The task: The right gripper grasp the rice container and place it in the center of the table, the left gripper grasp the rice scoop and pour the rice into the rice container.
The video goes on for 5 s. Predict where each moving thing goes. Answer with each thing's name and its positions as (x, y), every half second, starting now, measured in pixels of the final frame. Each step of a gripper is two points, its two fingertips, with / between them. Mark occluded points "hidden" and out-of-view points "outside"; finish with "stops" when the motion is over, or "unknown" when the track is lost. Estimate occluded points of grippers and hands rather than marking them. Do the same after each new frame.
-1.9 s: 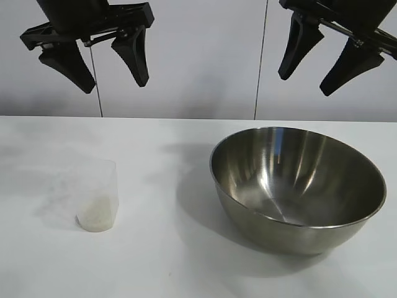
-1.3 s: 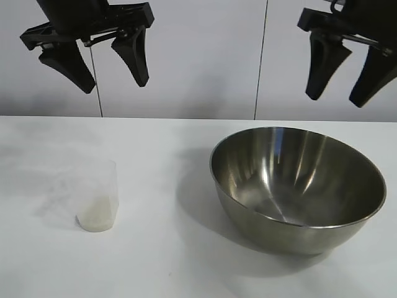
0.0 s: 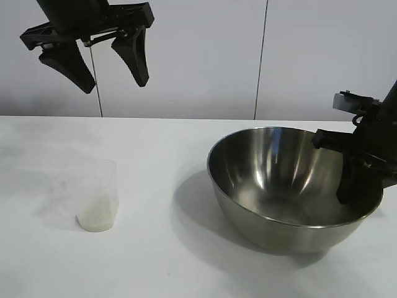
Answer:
stainless steel bowl: (295, 190) (258, 182) (224, 179) (214, 193) stops
left gripper: (89, 92)/(143, 86) (89, 92)/(143, 86) (89, 92)/(143, 86) (89, 92)/(143, 86) (89, 92)/(143, 86) (89, 92)/(143, 86) (94, 86)/(147, 79) (99, 80)/(151, 72) (77, 29)/(131, 25) (76, 57)/(89, 49) (65, 159)/(63, 151)
right gripper: (343, 202)/(356, 202) (312, 193)/(324, 195) (283, 192)/(294, 193) (271, 200)/(284, 201) (271, 159)/(306, 169) (288, 82)/(327, 96) (293, 56)/(332, 72) (295, 60)/(334, 75) (297, 79)/(338, 93) (298, 84)/(339, 98) (298, 84)/(339, 98)

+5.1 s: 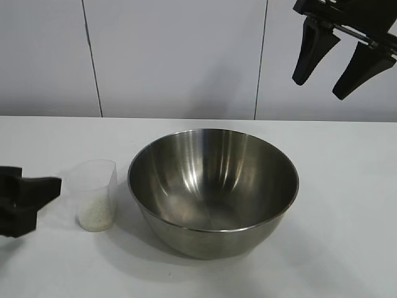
clear plastic measuring cup: (91, 194) (91, 194) (91, 194) (91, 194) (91, 194) (91, 194) (90, 194) (89, 193) (86, 175) (104, 114) (182, 110)
left gripper: (60, 188)/(58, 181) (39, 241)/(50, 210) (55, 224)/(58, 214) (58, 228)/(60, 220) (44, 225)/(47, 216) (54, 215)/(57, 208) (64, 209)/(66, 203) (70, 185)/(71, 180) (65, 168)/(66, 162) (83, 103)/(84, 98) (165, 89)/(166, 83)

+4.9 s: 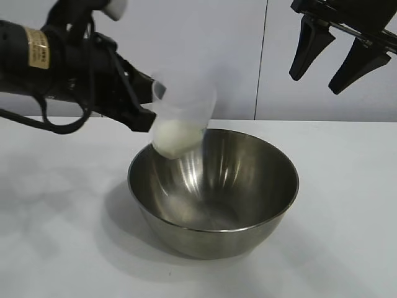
clear plastic measuring cup: (182, 114) (182, 99) (183, 92) (182, 100) (161, 84) (105, 63) (66, 50) (57, 107) (69, 167) (75, 177) (79, 183)
left gripper: (162, 94)/(163, 88) (174, 73)/(175, 67) (190, 57)/(191, 50) (203, 63)/(202, 56) (161, 56)/(159, 50) (91, 44)/(90, 37) (42, 38)/(41, 30) (32, 101)/(30, 94) (48, 157)/(48, 151) (40, 167)/(40, 160) (30, 173)/(29, 164)

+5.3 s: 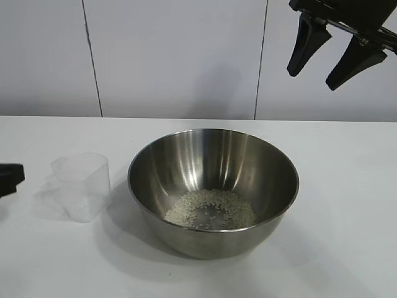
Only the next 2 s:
left gripper: (24, 176)/(22, 167) (41, 87)/(49, 76) (76, 56)/(105, 46) (119, 85)/(151, 75) (117, 94)/(149, 84)

